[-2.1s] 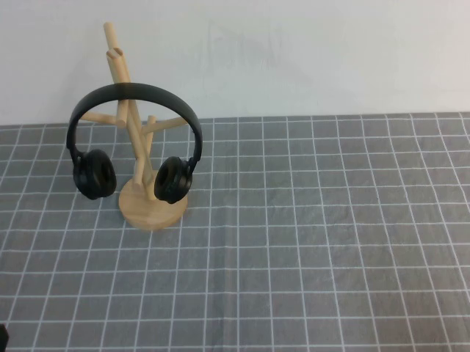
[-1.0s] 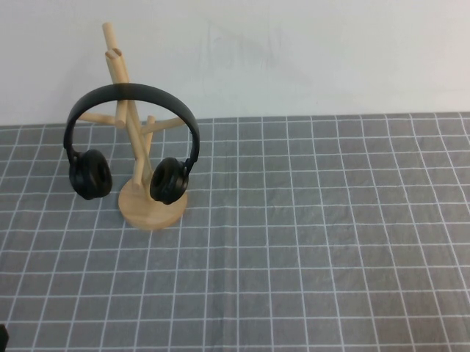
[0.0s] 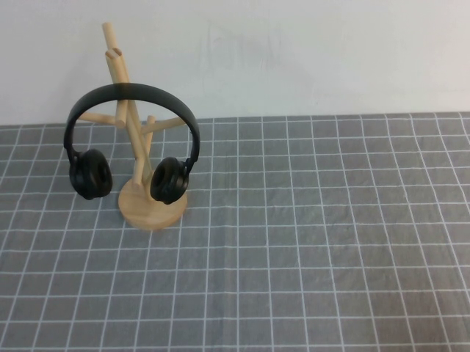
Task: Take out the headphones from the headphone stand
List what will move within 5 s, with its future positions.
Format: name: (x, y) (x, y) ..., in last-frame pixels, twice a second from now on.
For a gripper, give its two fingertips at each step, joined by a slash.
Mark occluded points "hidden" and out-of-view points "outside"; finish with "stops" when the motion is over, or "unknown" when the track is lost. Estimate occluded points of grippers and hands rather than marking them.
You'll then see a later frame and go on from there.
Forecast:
black headphones: (131, 144) (132, 144) (133, 143) (132, 144) (133, 144) (143, 143) (142, 144) (131, 141) (128, 124) (142, 122) (233, 174)
robot's left gripper: outside outside outside (34, 133)/(38, 134) (59, 91)/(105, 120) (86, 98)/(122, 129) (94, 94)/(119, 119) (69, 82)/(97, 103) (80, 88)/(85, 92) (48, 57)/(55, 61) (167, 118)/(173, 123)

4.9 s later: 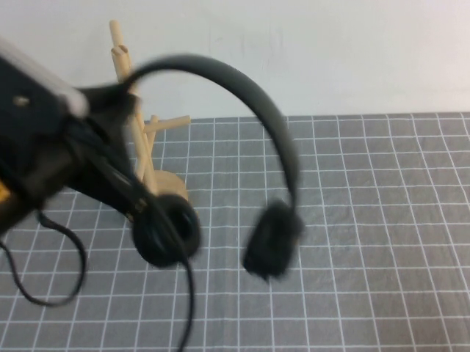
black headphones: (206, 167) (341, 199) (352, 221) (330, 222) (326, 226) stops
robot's left gripper: (126, 98)/(132, 103) (280, 135)/(284, 139) (310, 176)/(313, 179) (277, 185)/(281, 187) (279, 195)/(282, 197) (280, 200)/(284, 202) (280, 200)/(283, 202) (286, 154)/(300, 162) outside outside outside

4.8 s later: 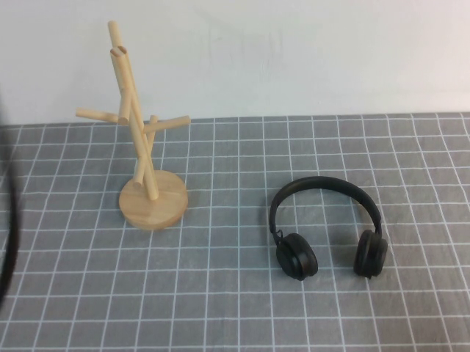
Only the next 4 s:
robot's left gripper: outside outside (17, 279)/(17, 279) outside outside stops

